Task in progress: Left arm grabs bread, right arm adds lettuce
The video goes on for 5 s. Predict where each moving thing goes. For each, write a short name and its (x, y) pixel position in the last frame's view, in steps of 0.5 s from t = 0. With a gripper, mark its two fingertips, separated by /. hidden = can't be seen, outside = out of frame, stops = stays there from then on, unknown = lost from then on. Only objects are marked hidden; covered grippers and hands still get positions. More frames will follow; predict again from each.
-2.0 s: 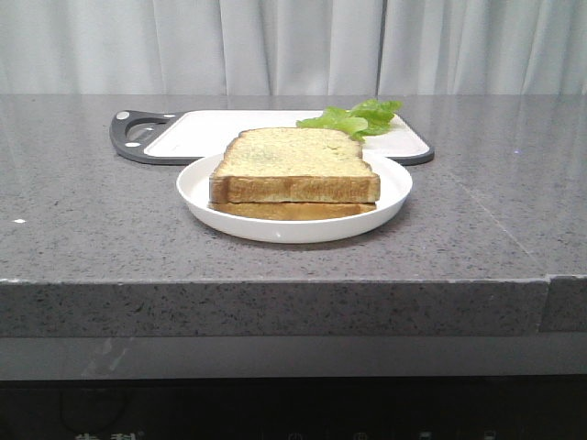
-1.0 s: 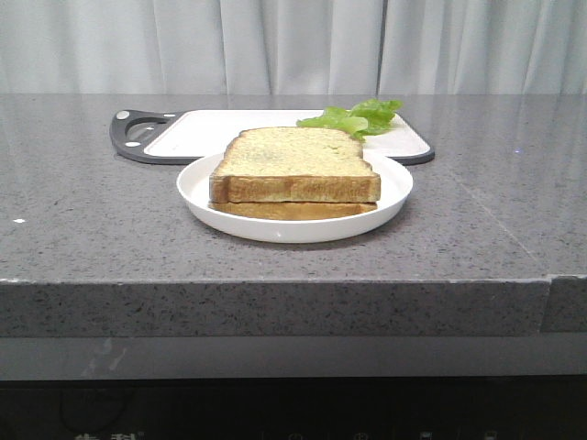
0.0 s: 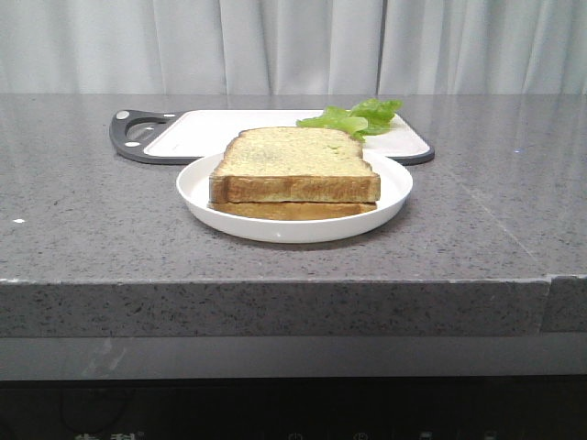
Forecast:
top bread slice: (294, 165) (294, 165) (294, 165) (294, 165) (294, 165) (294, 165) (294, 165) (294, 158) (294, 135) (271, 62) (144, 24)
robot's left gripper: outside outside outside outside (11, 36)/outside (205, 134)/(246, 109) (216, 155)/(254, 132) (230, 164)/(262, 143) (245, 145)/(249, 142) (241, 6)/(245, 3) outside

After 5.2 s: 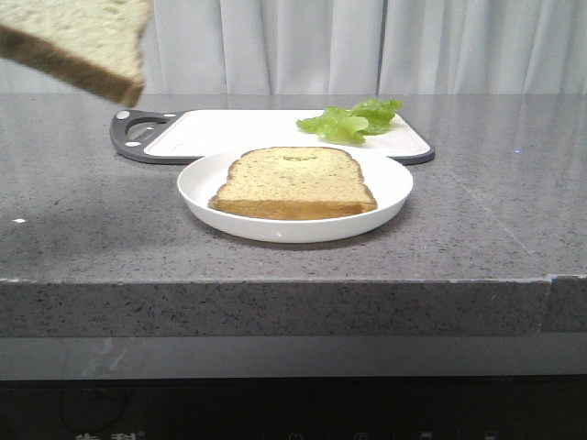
top bread slice: (60, 33) (49, 37) (39, 40) (33, 42) stops
green lettuce leaf: (351, 120) (351, 120) (351, 120) (351, 120) (348, 120) (338, 113) (325, 59) (293, 20) (268, 63) (268, 105) (277, 129)
robot's right gripper: outside outside outside/(562, 0) (412, 55)/(449, 75) (376, 96)/(407, 116) (355, 111)/(367, 118) (353, 33)/(356, 36) outside (308, 56)/(310, 58) (312, 127)/(313, 128) (323, 99)/(346, 111)

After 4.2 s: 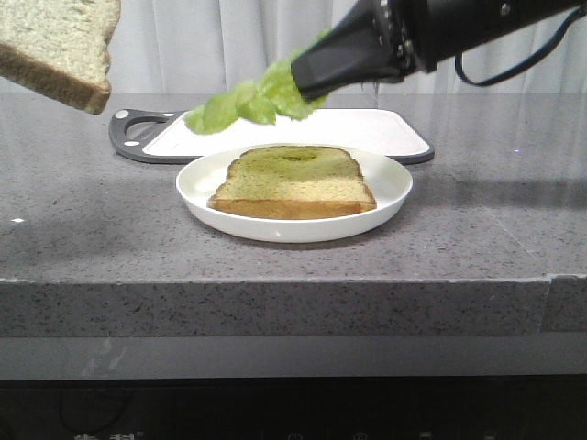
top bread slice: (33, 42) (33, 42) (33, 42) (33, 42) (79, 27) (195, 28) (278, 86) (285, 121) (288, 136) stops
green lettuce leaf: (263, 92) (272, 116) (281, 139) (286, 154) (286, 154) (286, 154) (286, 156) (287, 162) stops
robot's left gripper: outside outside outside outside outside outside (231, 83)/(233, 79) (236, 127)/(247, 107) (160, 89)/(184, 42) outside outside
robot's right gripper: (299, 80)/(301, 82) (317, 137)/(324, 142) (365, 53)/(394, 68) outside outside outside outside outside outside outside outside

